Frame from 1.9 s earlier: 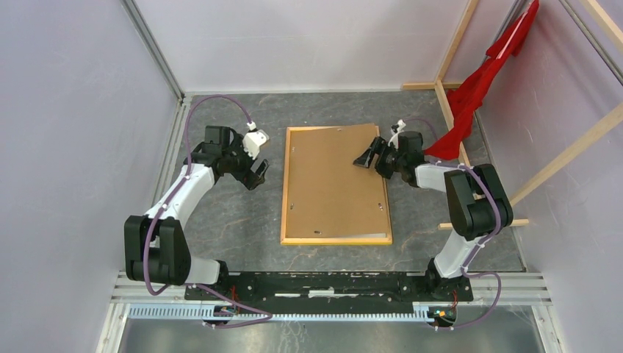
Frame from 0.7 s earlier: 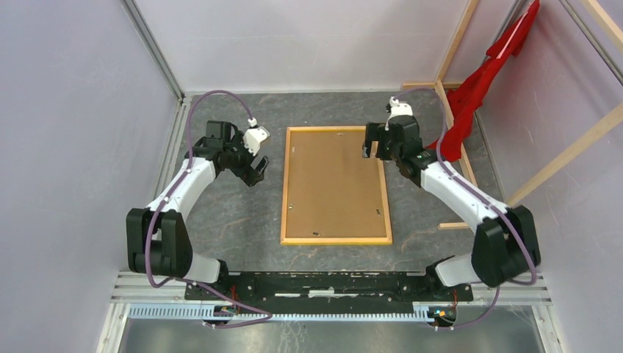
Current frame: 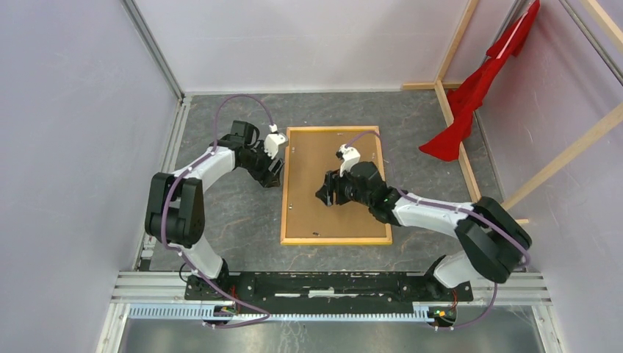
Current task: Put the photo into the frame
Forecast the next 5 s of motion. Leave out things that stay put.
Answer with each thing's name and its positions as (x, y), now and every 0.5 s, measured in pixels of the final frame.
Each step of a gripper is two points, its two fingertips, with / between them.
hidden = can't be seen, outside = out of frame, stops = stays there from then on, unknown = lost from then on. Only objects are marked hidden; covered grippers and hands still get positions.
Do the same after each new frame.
robot's left gripper: (268, 172)/(279, 184) (274, 177)/(282, 186) (275, 182)/(281, 189) stops
robot's right gripper: (316, 194)/(329, 188) (297, 210)/(307, 204) (289, 208)/(299, 202) (286, 207)/(296, 201) (285, 209)/(295, 202) (283, 210)/(292, 203) stops

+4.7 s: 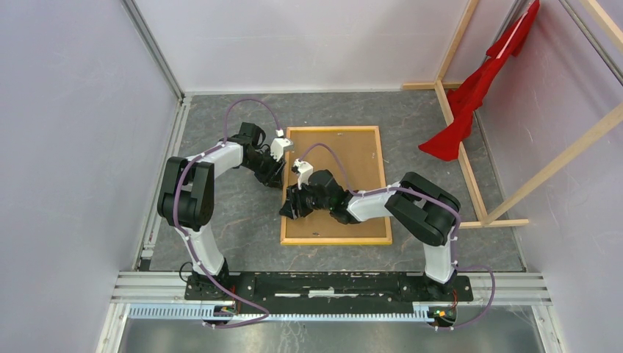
robot's left gripper: (278, 182)/(282, 187) (278, 182)/(282, 187) (277, 182)/(281, 187) (279, 171)/(283, 176) (280, 175)/(284, 179) (280, 175)/(284, 179) (280, 175)/(284, 179) (279, 174)/(283, 179) (279, 163)/(284, 166) stops
robot's right gripper: (280, 212)/(289, 206) (281, 210)/(289, 205) (284, 210)/(292, 204) (297, 199)/(307, 194) (291, 208)/(300, 204) (284, 211)/(292, 206) (281, 210)/(289, 206) (282, 208)/(290, 203) (295, 154)/(304, 152) (290, 154)/(298, 152) (287, 150)/(295, 148)

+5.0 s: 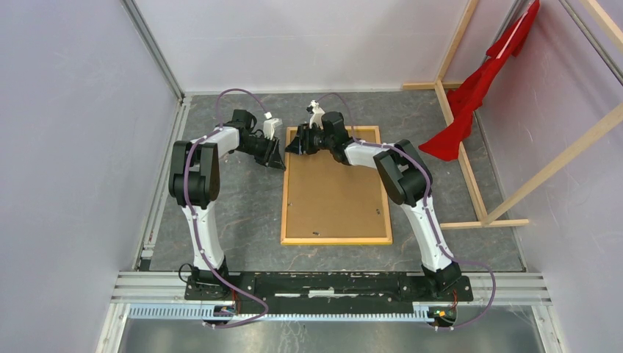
wooden picture frame: (335, 185) (335, 185) (335, 185) (335, 185) (335, 185) (335, 185) (335, 185) (335, 185) (335, 185) (328, 179) (316, 179)
brown backing board: (335, 184) (335, 184) (335, 184) (335, 184) (335, 184) (335, 184) (335, 184) (335, 184) (335, 184) (328, 178) (316, 178)
robot's left gripper: (282, 167)/(286, 168) (282, 167)/(286, 169) (282, 167)/(286, 169) (282, 167)/(286, 169) (282, 167)/(286, 169) (282, 167)/(286, 169) (281, 167)/(286, 169) (269, 178)/(275, 185) (272, 193)/(276, 203) (280, 201)/(283, 213) (284, 219)/(285, 239)
robot's right gripper: (287, 150)/(295, 148) (286, 150)/(294, 148) (284, 150)/(290, 148) (287, 148)/(293, 146) (291, 146)/(297, 144) (286, 151)/(292, 149) (284, 149)/(292, 146) (341, 135)/(363, 134) (364, 165)/(386, 168) (343, 143)/(363, 146) (308, 130)/(327, 129)

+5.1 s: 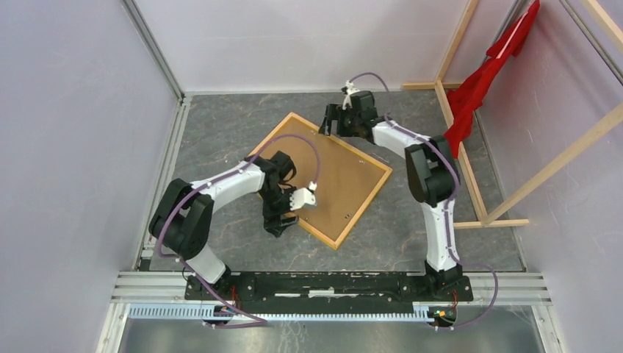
robot's left gripper: (279, 215)/(279, 234) (240, 140)/(247, 147) (242, 155)/(247, 159) (242, 191)/(245, 197) (240, 180)/(244, 186) (250, 189)/(252, 190) stops
robot's right gripper: (321, 131)/(340, 131) (354, 172)/(377, 172) (359, 202)/(380, 205) (361, 181)/(382, 185) (359, 164)/(382, 164) (292, 174)/(308, 167) (260, 177)/(274, 171) (258, 179)/(270, 174) (254, 179)/(266, 174) stops

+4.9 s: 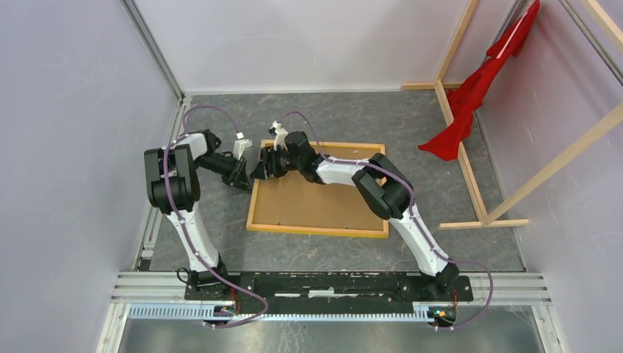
wooden picture frame: (318, 188) (318, 188) (318, 188) (316, 182) (310, 177) (310, 176) (310, 176) (320, 185) (334, 192) stops
brown backing board: (318, 187) (318, 187) (318, 187) (316, 181) (310, 176) (310, 176) (310, 176) (320, 184) (334, 191) stops
robot's left gripper: (251, 189)/(253, 191) (250, 190)/(252, 192) (247, 196)/(249, 199) (252, 210)/(253, 214) (264, 223)/(264, 234) (235, 151)/(240, 157) (238, 161)/(242, 165) (253, 189)/(256, 193) (260, 200)/(263, 205) (271, 200)/(273, 204) (271, 202)/(273, 205)
robot's right gripper: (251, 177)/(262, 173) (304, 159)/(324, 156) (369, 183)/(394, 186) (350, 156)/(372, 158) (331, 118)/(353, 117) (350, 163)/(372, 163) (351, 198)/(371, 200) (357, 181)/(377, 185) (370, 167)/(392, 170) (308, 200)/(326, 193) (282, 204)/(298, 196)

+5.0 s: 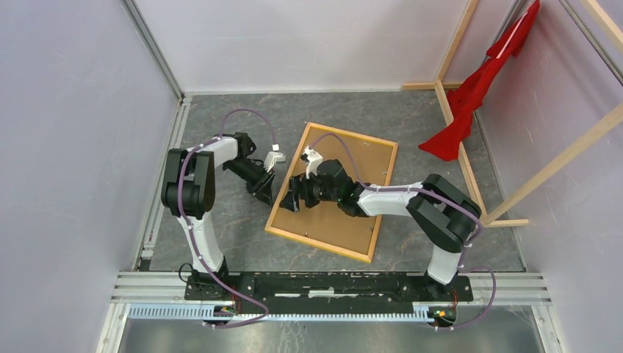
robot's left gripper: (271, 202)/(273, 205) (270, 202)/(272, 206) (271, 203)/(273, 207) (274, 206)/(275, 209) (274, 207)/(276, 209) (274, 208)/(275, 209) (274, 208)/(275, 209) (273, 206)/(274, 208) (278, 184)/(280, 186) (282, 180)/(284, 181) (282, 180)/(284, 181)
robot's right gripper: (281, 204)/(297, 196) (274, 209)/(290, 201) (274, 209)/(289, 201) (273, 208)/(288, 200) (272, 206)/(288, 198) (271, 204)/(287, 196) (270, 202)/(285, 195) (278, 198)/(294, 191) (306, 167)/(323, 163) (300, 153)/(317, 150) (297, 148)/(312, 145)

